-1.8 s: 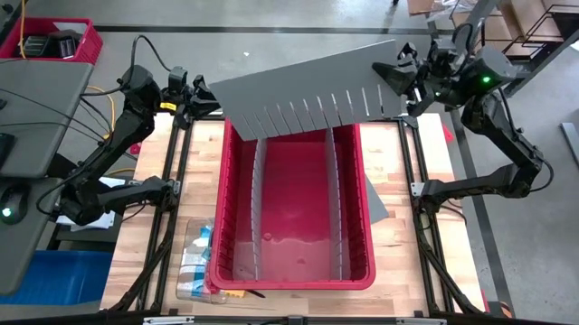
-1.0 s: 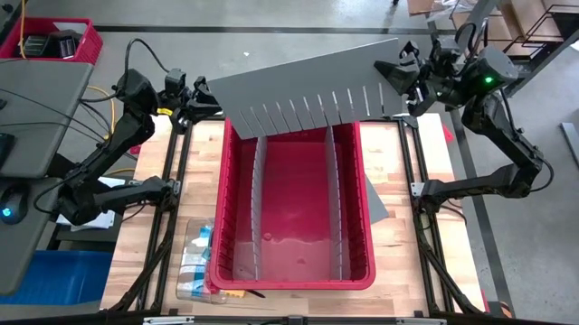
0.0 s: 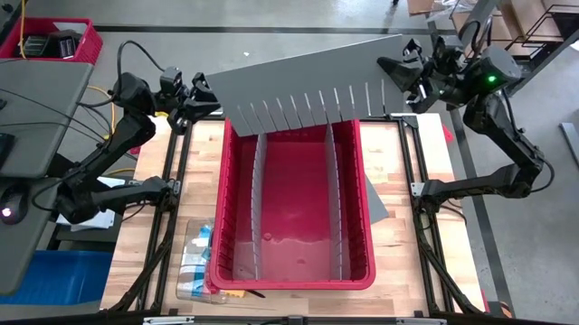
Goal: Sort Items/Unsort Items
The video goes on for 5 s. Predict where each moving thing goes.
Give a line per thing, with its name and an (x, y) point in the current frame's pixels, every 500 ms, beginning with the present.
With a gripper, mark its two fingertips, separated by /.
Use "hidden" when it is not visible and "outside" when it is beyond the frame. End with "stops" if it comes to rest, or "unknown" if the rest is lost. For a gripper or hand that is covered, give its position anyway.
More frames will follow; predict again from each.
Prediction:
gray slotted divider: (308, 86) (307, 88) (306, 86) (303, 93) (293, 105) (289, 115) (288, 116) (288, 118) (289, 122) (289, 127) (289, 128)
robot's left gripper: (226, 98)/(221, 106) (221, 100)/(217, 108) (223, 99)/(219, 107) (223, 98)/(220, 103) (218, 101)/(218, 101) (218, 97)/(218, 97) (232, 103)/(232, 103) (235, 113)/(235, 113) (234, 117)/(234, 117) (231, 123)/(231, 123) (229, 127)/(229, 127)
robot's right gripper: (377, 60)/(377, 60) (376, 60)/(376, 60) (375, 59)/(375, 59) (366, 64)/(366, 64) (358, 78)/(358, 78) (348, 108)/(348, 108) (345, 113)/(345, 113) (343, 123)/(343, 123) (343, 127)/(343, 127) (341, 125)/(341, 125) (339, 132)/(339, 132)

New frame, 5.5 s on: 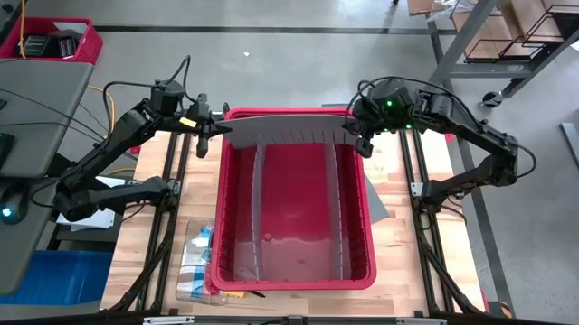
gray slotted divider: (289, 130) (288, 129) (288, 126) (288, 124) (293, 109) (295, 102) (294, 114) (291, 127) (288, 128) (286, 129) (284, 133)
robot's left gripper: (230, 128)/(230, 128) (232, 125)/(232, 125) (232, 126)/(232, 126) (232, 127)/(232, 127) (234, 123)/(234, 123) (235, 107)/(235, 107) (235, 109)/(235, 109) (229, 125)/(229, 125) (227, 129)/(227, 129) (221, 129)/(221, 129) (219, 134)/(219, 134)
robot's right gripper: (344, 125)/(344, 125) (346, 126)/(346, 126) (345, 118)/(345, 118) (342, 118)/(342, 118) (342, 117)/(342, 117) (356, 96)/(356, 96) (354, 99)/(354, 99) (341, 120)/(341, 120) (338, 123)/(338, 123) (334, 120)/(334, 120) (335, 128)/(335, 128)

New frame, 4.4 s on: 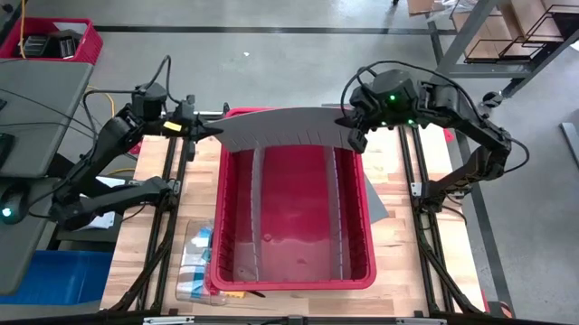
gray slotted divider: (286, 128) (285, 132) (281, 136) (277, 136) stops

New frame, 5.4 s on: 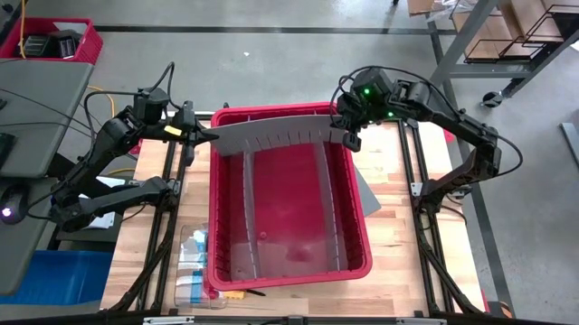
gray slotted divider: (278, 131) (278, 131) (276, 137) (275, 142) (274, 144) (274, 146) (274, 149) stops
red plastic bin: (286, 196) (286, 196) (283, 199) (280, 201) (279, 201) (274, 201) stops
clear bag of colorful items: (199, 265) (199, 265) (197, 267) (196, 268) (195, 267) (191, 265) (187, 263) stops
robot's left gripper: (218, 137)/(218, 137) (218, 137)/(218, 137) (218, 138)/(218, 138) (217, 139)/(217, 139) (219, 144)/(219, 144) (221, 142)/(221, 142) (223, 141)/(223, 142) (222, 133)/(223, 139) (216, 114)/(217, 119) (230, 119)/(230, 119) (234, 127)/(234, 127)
robot's right gripper: (331, 125)/(331, 125) (332, 125)/(332, 125) (331, 134)/(331, 134) (330, 135)/(330, 135) (329, 137)/(329, 137) (324, 149)/(324, 149) (325, 154)/(325, 154) (323, 145)/(324, 141) (322, 134)/(322, 131) (308, 141)/(308, 141) (313, 131)/(313, 131)

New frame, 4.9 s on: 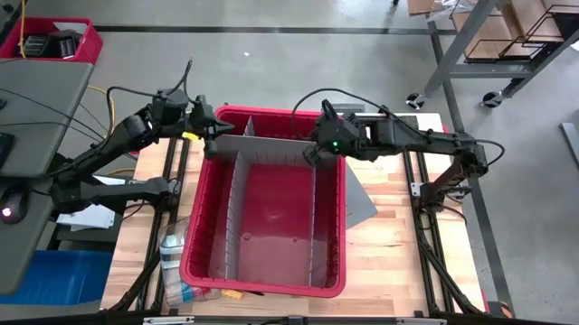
gray slotted divider: (275, 152) (275, 152) (275, 152) (275, 152) (275, 152) (279, 151) (289, 150) (301, 153) (311, 159) stops
red plastic bin: (271, 201) (271, 201) (271, 201) (271, 201) (271, 201) (273, 201) (279, 201) (289, 206) (299, 212) stops
robot's left gripper: (234, 127)/(234, 127) (237, 130)/(237, 130) (239, 135)/(239, 135) (241, 132)/(241, 132) (215, 145)/(215, 145) (228, 165)/(228, 165) (241, 158)/(241, 158) (249, 169)/(249, 169) (251, 179)/(251, 179) (260, 185)/(260, 185) (276, 188)/(276, 188)
robot's right gripper: (312, 133)/(312, 133) (317, 125)/(317, 125) (306, 136)/(306, 136) (308, 133)/(308, 133) (302, 121)/(302, 121) (311, 109)/(311, 109) (312, 114)/(312, 114) (313, 112)/(313, 112) stops

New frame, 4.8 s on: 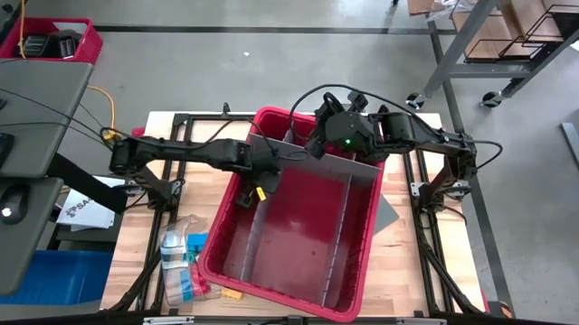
red plastic bin: (299, 212) (299, 212) (299, 212) (299, 212) (306, 207) (306, 207) (306, 207) (306, 207) (306, 207) (305, 197) (304, 188)
robot's left gripper: (267, 188)/(267, 188) (270, 186)/(270, 186) (262, 148)/(262, 148) (268, 124)/(268, 124) (283, 141)/(283, 141) (283, 128)/(283, 128) (226, 120)/(226, 120) (222, 131)/(222, 131) (221, 163)/(221, 163) (205, 207)/(205, 207) (191, 227)/(191, 227)
robot's right gripper: (316, 112)/(316, 112) (316, 112)/(316, 112) (320, 123)/(320, 123) (339, 152)/(339, 152) (349, 163)/(349, 163) (348, 154)/(348, 154) (314, 166)/(314, 166) (316, 275)/(316, 275) outside (322, 306)/(322, 306) (310, 282)/(310, 282)

